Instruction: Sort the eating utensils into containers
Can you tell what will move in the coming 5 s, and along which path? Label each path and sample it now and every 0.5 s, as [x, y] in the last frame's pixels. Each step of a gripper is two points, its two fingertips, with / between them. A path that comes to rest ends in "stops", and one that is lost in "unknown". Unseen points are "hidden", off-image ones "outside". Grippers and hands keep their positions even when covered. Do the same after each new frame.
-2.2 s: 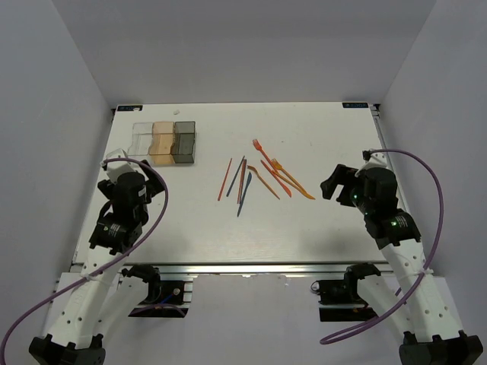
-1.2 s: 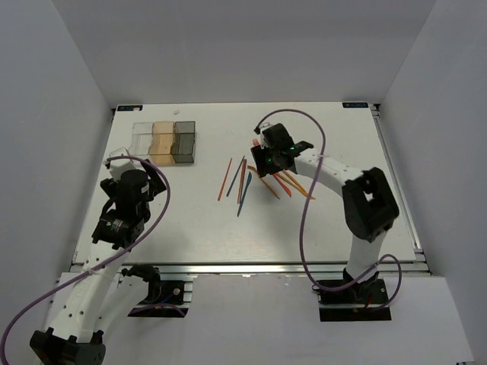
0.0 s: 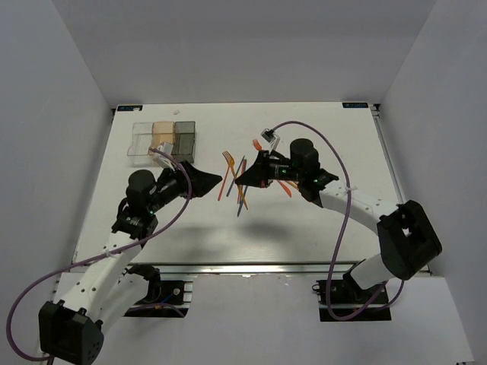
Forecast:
orange plastic fork: [235, 179] [228, 182] [220, 186] [213, 169] [190, 128] [184, 134] stops
robot's left gripper: [208, 177]/[221, 177] [218, 174]/[224, 176] [224, 173]/[225, 174] [220, 154]/[220, 154] [194, 117]/[194, 117] [188, 128]/[188, 128] [187, 131]/[187, 131] [183, 131]/[189, 130] [168, 123]/[189, 118] [149, 145]/[172, 135] [155, 154]/[178, 146]
robot's right gripper: [235, 180]/[235, 180] [227, 184]/[227, 184] [219, 187]/[219, 187] [231, 188]/[233, 186] [269, 181]/[284, 178] [273, 193]/[290, 189] [273, 193]/[290, 190] [274, 193]/[291, 191] [273, 179]/[292, 176] [284, 170]/[294, 166] [290, 173]/[291, 173]

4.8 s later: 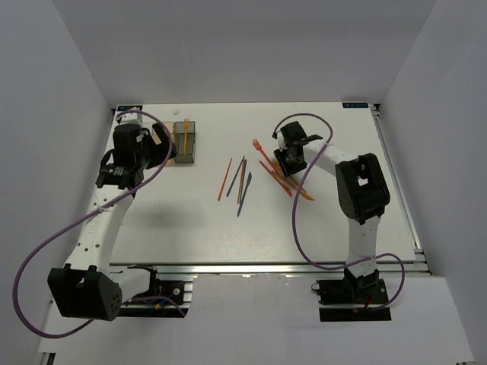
orange plastic fork: [289, 176] [300, 171] [263, 159] [250, 167] [219, 139] [193, 116] [184, 116] [176, 116] [172, 95] [175, 121] [178, 133]
robot's left gripper: [151, 156]/[174, 146] [173, 152]/[193, 146] [238, 153]/[253, 152] [248, 149]/[254, 148] [240, 134]/[241, 134] [196, 100]/[197, 100] [195, 112]/[195, 112] [183, 98]/[183, 98] [175, 72]/[177, 72] [174, 116]/[176, 116] [177, 117]/[178, 117]
robot's right gripper: [286, 176]/[293, 172] [300, 170]/[300, 170] [264, 157]/[264, 157] [248, 167]/[248, 167] [249, 166]/[269, 162] [276, 178]/[296, 173] [275, 185]/[295, 179] [275, 185]/[295, 179] [280, 182]/[300, 175] stops

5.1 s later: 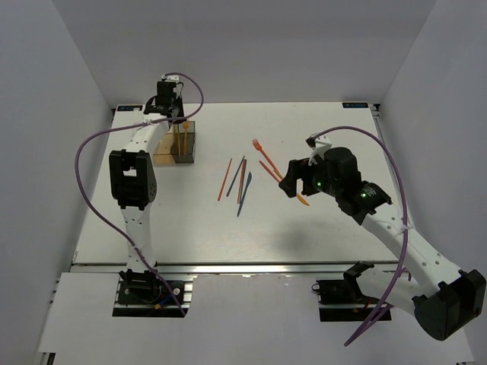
orange plastic fork: [186, 136] [183, 130] [180, 127] [180, 127] [182, 130] [183, 133] stops
orange plastic fork: [178, 134] [180, 139] [173, 122] [172, 122] [176, 127] [179, 131] stops
robot's left gripper: [177, 118]/[179, 118] [180, 123]/[182, 123] [176, 106]/[177, 106] [167, 93]/[168, 93] [174, 112]/[175, 112] [177, 120]/[178, 120] [178, 117]/[179, 117] [177, 122]/[181, 122] [168, 118]/[185, 117] [143, 97]/[168, 89] [140, 142]/[164, 131]
robot's right gripper: [280, 183]/[301, 177] [279, 184]/[300, 179] [278, 185]/[299, 179] [278, 185]/[299, 180] [278, 188]/[299, 182] [278, 189]/[299, 183] [278, 190]/[299, 184] [278, 190]/[298, 184] [275, 188]/[295, 183] [265, 157]/[280, 152] [266, 159]/[278, 154]

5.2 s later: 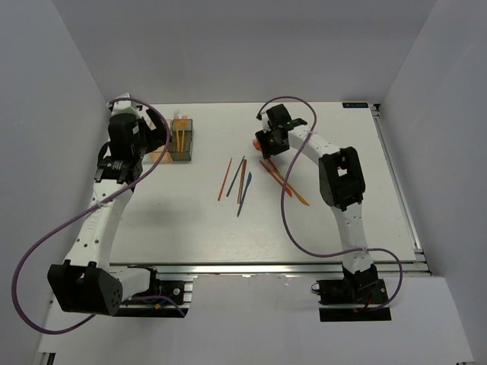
red plastic fork: [266, 157] [267, 154] [259, 152] [245, 161] [226, 139] [189, 113] [180, 125] [181, 127] [185, 132] [188, 133] [189, 134]
robot's left gripper: [142, 138]/[167, 129] [157, 143]/[180, 135] [212, 141]/[226, 136] [236, 140]/[244, 137] [240, 124]/[240, 124] [185, 92]/[185, 92] [175, 109]/[175, 109] [179, 107]/[179, 107] [189, 115]/[189, 115] [183, 120]/[191, 122] [164, 94]/[188, 94]
robot's right gripper: [265, 158]/[275, 153] [267, 154]/[267, 154] [262, 137]/[262, 137] [242, 159]/[242, 159] [239, 162]/[257, 156] [274, 175]/[294, 170] [275, 178]/[295, 173] stops

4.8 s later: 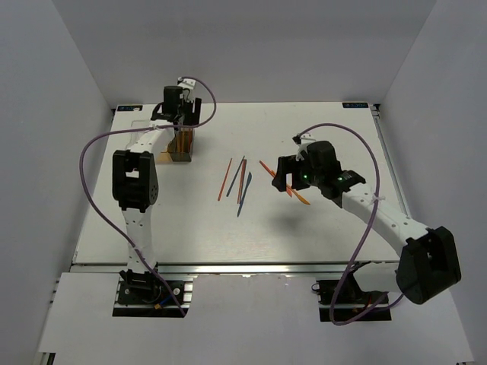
orange plastic knife: [291, 188] [291, 188] [291, 188] [291, 189] [294, 189] [277, 177] [264, 166] [250, 161] [200, 139] [169, 131] [160, 132]
robot's left gripper: [178, 115]/[196, 118] [145, 111]/[170, 102] [153, 158]/[178, 151] [156, 156]/[181, 151] [161, 157]/[185, 153] [227, 164]/[244, 166] [257, 167]/[270, 175] [267, 164]/[268, 165] [234, 140]/[234, 140] [166, 118]/[166, 118] [159, 122]/[159, 122]
robot's right gripper: [273, 182]/[293, 178] [281, 177]/[291, 174] [281, 174]/[287, 171] [282, 179]/[286, 177] [286, 178]/[286, 178] [276, 159]/[276, 159] [264, 149]/[264, 149] [260, 150]/[260, 150] [275, 141]/[289, 144] [300, 157]/[316, 161] [295, 164]/[310, 168]

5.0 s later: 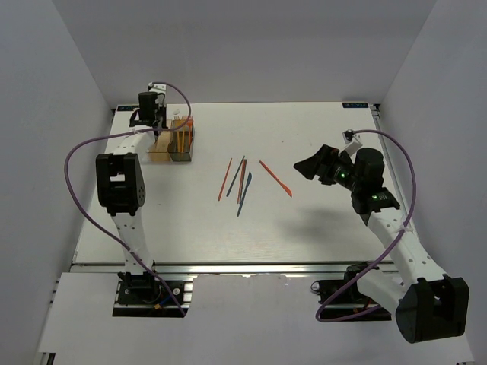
red plastic knife: [276, 179] [276, 179] [276, 179] [276, 179] [276, 179] [278, 187] [264, 180] [257, 178] [233, 159] [165, 120] [157, 127]
robot's left gripper: [159, 122]/[159, 122] [159, 128]/[159, 128] [155, 131]/[163, 131] [131, 102]/[155, 99] [113, 114]/[139, 105] [159, 131]/[180, 124] [240, 142]/[251, 142] [259, 150]/[263, 150] [243, 119]/[244, 119] [163, 102]/[164, 102] [157, 102]/[157, 102]
robot's right gripper: [295, 165]/[310, 168] [291, 167]/[308, 170] [290, 169]/[307, 172] [265, 164]/[282, 159] [267, 172]/[274, 168] [272, 178]/[272, 178] [259, 165]/[259, 165] [252, 162]/[252, 162] [260, 156]/[273, 157] [272, 171]/[289, 171] [269, 181]/[286, 181]

